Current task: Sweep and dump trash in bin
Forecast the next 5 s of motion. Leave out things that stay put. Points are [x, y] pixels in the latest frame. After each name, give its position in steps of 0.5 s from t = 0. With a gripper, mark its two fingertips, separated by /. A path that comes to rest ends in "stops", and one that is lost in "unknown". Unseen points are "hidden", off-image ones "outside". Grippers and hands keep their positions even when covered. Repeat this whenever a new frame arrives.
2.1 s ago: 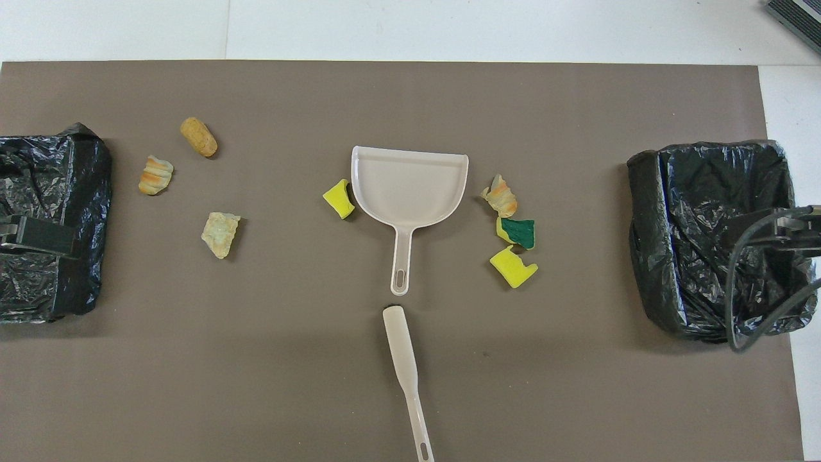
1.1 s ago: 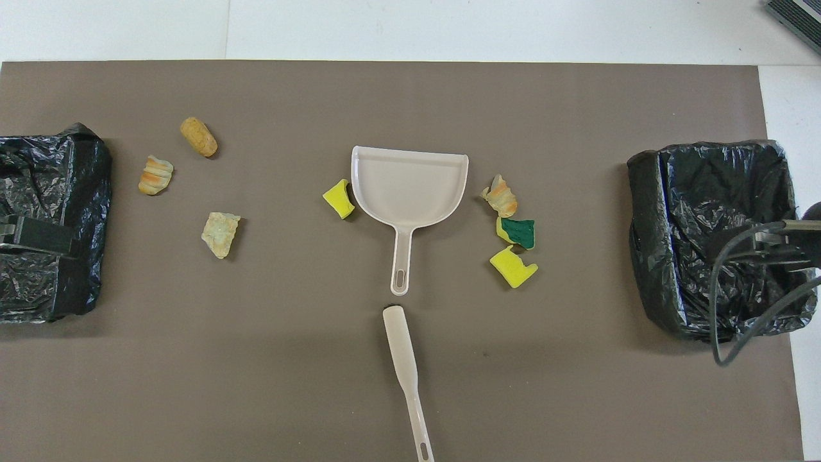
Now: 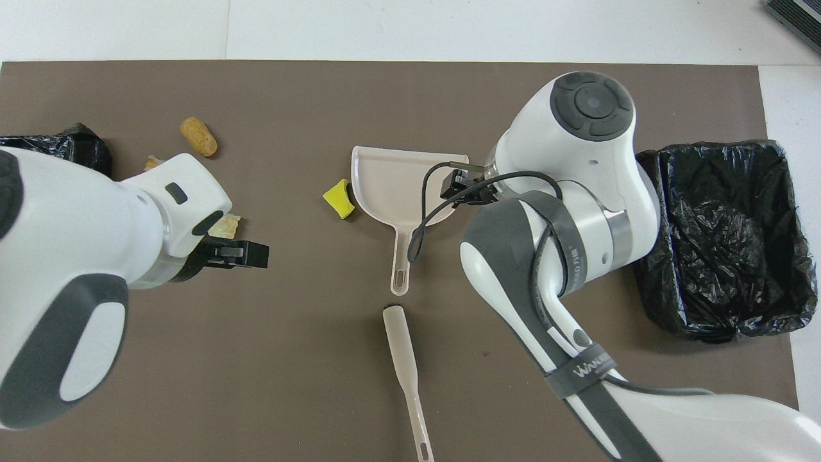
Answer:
beige dustpan: [408, 203] [408, 203] [408, 203] [409, 202] [410, 202] [410, 195] [430, 169] [472, 155] [455, 193] [438, 231] [421, 241]
beige hand brush: [407, 382] [407, 382] [407, 382] [407, 382] [407, 382] [407, 382] [407, 382] [395, 370] [358, 331] [321, 293] [246, 228]
robot's left gripper: [252, 256]/[187, 252] [315, 290]/[259, 290] [368, 336]/[318, 338] [392, 370]/[343, 371] [424, 394]/[375, 401] [434, 393]/[385, 404] [435, 405]/[399, 414] [423, 407]/[410, 410] [404, 383]/[391, 389] [343, 317]/[330, 322] [257, 245]/[242, 248]
robot's right gripper: [511, 215]/[458, 203] [473, 237]/[423, 223] [435, 259]/[388, 247] [429, 260]/[382, 249] [415, 259]/[389, 254] [414, 255]/[398, 252] [446, 229]/[428, 231] [545, 204]/[530, 213] [542, 212]/[534, 226] [512, 234]/[508, 250] [490, 243]/[488, 259]

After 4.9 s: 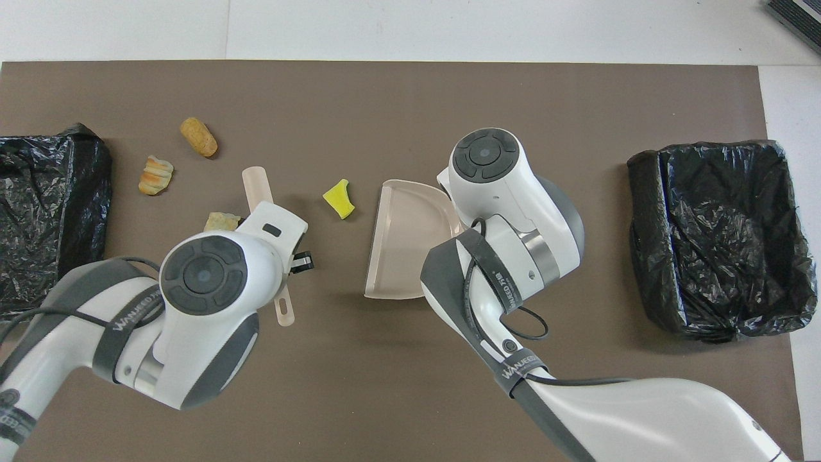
beige hand brush: [269, 245] [192, 187] [155, 151] [216, 194] [219, 206] [136, 179] [143, 180] [193, 197] [191, 206] [168, 230] [214, 263]
oval golden bread roll: [199, 136] [199, 136] [199, 136] [212, 148] [218, 154] [218, 154] [225, 157] [254, 168] [278, 185] stops
striped croissant piece: [155, 176] hidden [155, 176] hidden hidden [155, 176] [155, 176] hidden [236, 219] [236, 219] [254, 218]
pale pastry piece: [221, 234] [221, 234] [221, 234] [221, 234] [221, 234] [221, 234] [221, 234] [223, 236] [234, 253] [236, 257] [253, 257]
robot's left gripper: [281, 265]/[267, 269] [193, 212]/[178, 211] [148, 176]/[134, 171] [189, 204]/[177, 198] [216, 231]/[202, 225] [119, 204]/[104, 201] [128, 201]/[115, 197] [198, 225]/[186, 219] [193, 235]/[181, 229] [161, 250]/[146, 249] [219, 290]/[205, 291]

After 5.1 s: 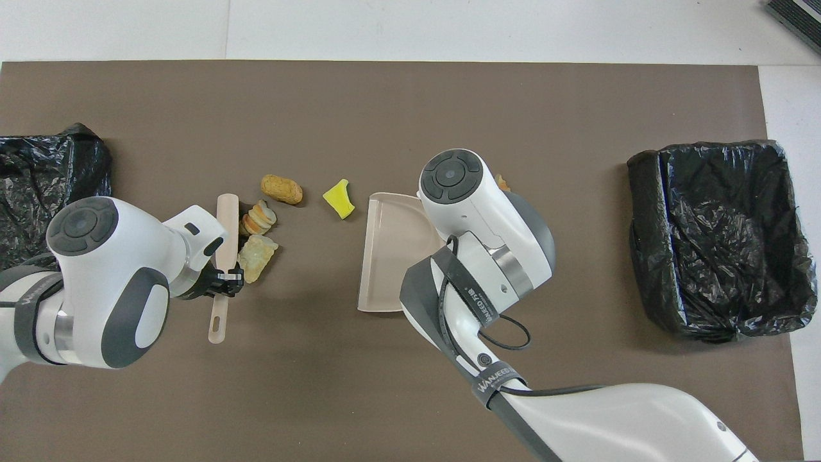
beige dustpan: [413, 253] [413, 249] [413, 248] [414, 247] [414, 246] [414, 246] [407, 250] [403, 261] [403, 273] stops
beige hand brush: [223, 268] [261, 261] [252, 239] [248, 214] [309, 239] [343, 269] [299, 268] [279, 288] [314, 300] [334, 299] [320, 284]
oval golden bread roll: [282, 189] [292, 179] [292, 171] [291, 172] [351, 197] [387, 209] [381, 215] [377, 225] [383, 239] [393, 244] [401, 243]
striped croissant piece: [258, 218] [293, 213] [304, 212] [304, 212] [346, 233] [384, 252] [381, 260] [377, 272] [389, 287] [403, 296] [412, 295]
pale pastry piece: [257, 257] [295, 256] [303, 255] [303, 255] hidden hidden [314, 259] [314, 259] [346, 269] [378, 279] [386, 282]
small yellow sponge piece: [339, 199] [339, 199] [339, 199] [339, 199] [380, 223] [423, 232] [424, 234] [421, 245] [421, 257] [422, 265] [425, 269]
robot's left gripper: [228, 289]/[215, 290] [267, 282]/[255, 281] [234, 259]/[221, 257] [230, 230]/[218, 227] [307, 261]/[295, 258] [347, 297]/[335, 294] [314, 285]/[300, 290] [294, 311]/[281, 316] [315, 316]/[302, 319] [377, 345]/[364, 345] [340, 312]/[327, 314]
robot's right gripper: [482, 249]/[481, 265] [483, 252]/[480, 267] [484, 252]/[480, 268] [484, 253]/[480, 268] [483, 253]/[480, 269] [483, 254]/[479, 269] [478, 250]/[476, 265] [476, 257]/[475, 272] [475, 277]/[473, 293] stops

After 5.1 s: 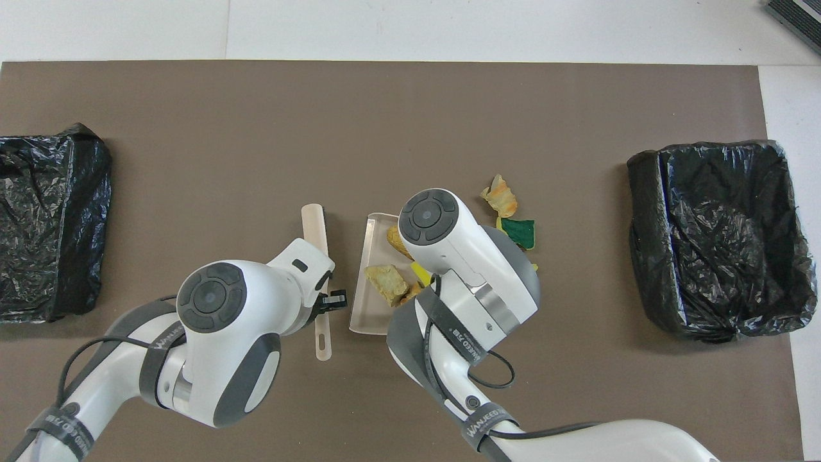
beige dustpan: [405, 276] [449, 233] [582, 195] [717, 201] [820, 231] [820, 240] [820, 240] [820, 235] [820, 227] stops
beige hand brush: [318, 281] [305, 276] [340, 327] [371, 370] [387, 388] stops
oval golden bread roll: [403, 243] [452, 197] [591, 158] [724, 163] [820, 191] [797, 208] [740, 221] [715, 222] [708, 218] stops
striped croissant piece: [413, 295] [451, 263] [575, 234] [710, 246] [820, 278] [812, 284] [797, 284] [780, 279] [758, 269] stops
pale pastry piece: [387, 282] [428, 238] [555, 198] [694, 206] [804, 241] [784, 253] [729, 267] [720, 272] stops
small yellow sponge piece: [426, 269] [470, 232] [602, 202] hidden hidden [820, 244] [820, 249] [820, 248] [820, 244] [813, 236] [782, 231]
robot's left gripper: [330, 304]/[317, 306] [312, 293]/[298, 296] [354, 345]/[340, 347] [394, 410]/[381, 412] [407, 395]/[370, 403] [351, 304]/[301, 320] [276, 246]/[222, 254] [189, 240]/[127, 239] [126, 244]/[54, 243] [110, 242]/[35, 242] [106, 243]/[30, 242]
robot's right gripper: [478, 279]/[475, 294] [517, 251]/[512, 268] [667, 225]/[658, 242] outside outside outside outside outside outside outside outside

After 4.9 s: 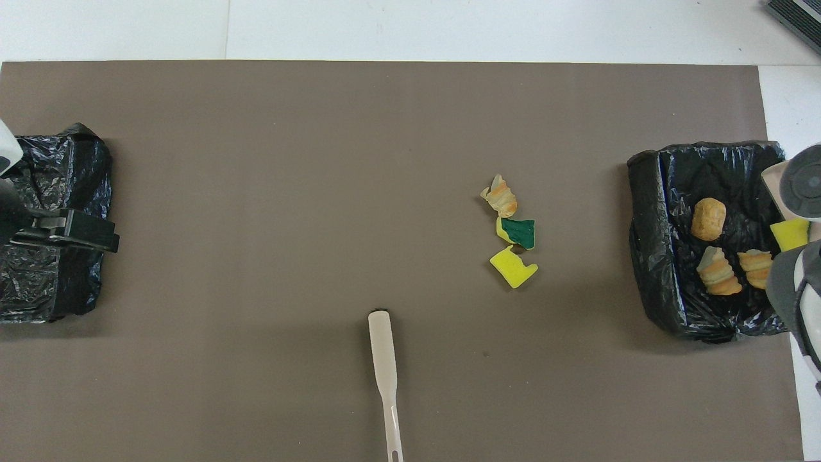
beige dustpan: [820, 221] [816, 223] [763, 215] [615, 193] [484, 194] [400, 200] [380, 202] stops
small yellow sponge piece: [790, 234] [763, 226] hidden hidden [761, 231] stops
robot's left gripper: [109, 242]/[34, 241] [103, 247]/[27, 245] [90, 245]/[13, 246] [90, 245]/[14, 246] [91, 245]/[14, 246] [91, 245]/[14, 246] [91, 245]/[14, 246] [95, 243]/[18, 244] [162, 238]/[91, 232] [219, 247]/[157, 238] [228, 241]/[169, 233]
robot's right gripper: outside outside outside [684, 261]/[665, 273] [509, 260]/[490, 263] [411, 266]/[394, 267] [391, 264]/[375, 264] [391, 263]/[374, 263] [429, 290]/[375, 294] [443, 387]/[386, 397] [436, 440]/[384, 452]

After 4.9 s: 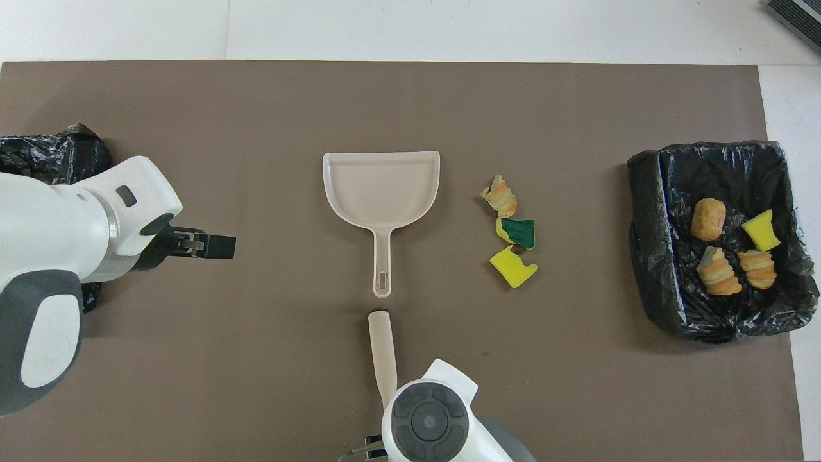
beige dustpan: [381, 207] [381, 207] [381, 207] [381, 207] [381, 207] [384, 202] [361, 182] [352, 188] [361, 219] [368, 237] [375, 255]
beige hand brush: [386, 388] [386, 388] [386, 388] [404, 382] [458, 374] [535, 330] [563, 290] [551, 277] [511, 289] [477, 298] [443, 307]
green and yellow sponge piece: [516, 232] [516, 232] [516, 232] [516, 232] [516, 232] [516, 232] [516, 232] [504, 236] [476, 243] [446, 250] [415, 257]
notched yellow sponge piece: [513, 267] [513, 267] [513, 267] [513, 267] [513, 267] [513, 267] [513, 267] [503, 269] [477, 275] [442, 283] [407, 291]
robot's left gripper: [227, 243]/[167, 235] [274, 233]/[218, 227] [381, 237]/[331, 231] [405, 259]/[357, 256] [400, 265]/[364, 265] [387, 264]/[371, 263] [340, 235]/[324, 229] [297, 244]/[286, 231] [289, 270]/[282, 254] [288, 286]/[285, 269] [298, 290]/[296, 274]
robot's right gripper: [442, 434]/[389, 446] [421, 441]/[373, 451] [405, 443]/[388, 447] [411, 433]/[397, 435] [467, 433]/[452, 434] [550, 385]/[534, 386] [616, 325]/[600, 328] [576, 321]/[563, 323] [511, 340]/[497, 341] [489, 347]/[476, 346] [437, 368]/[424, 366]

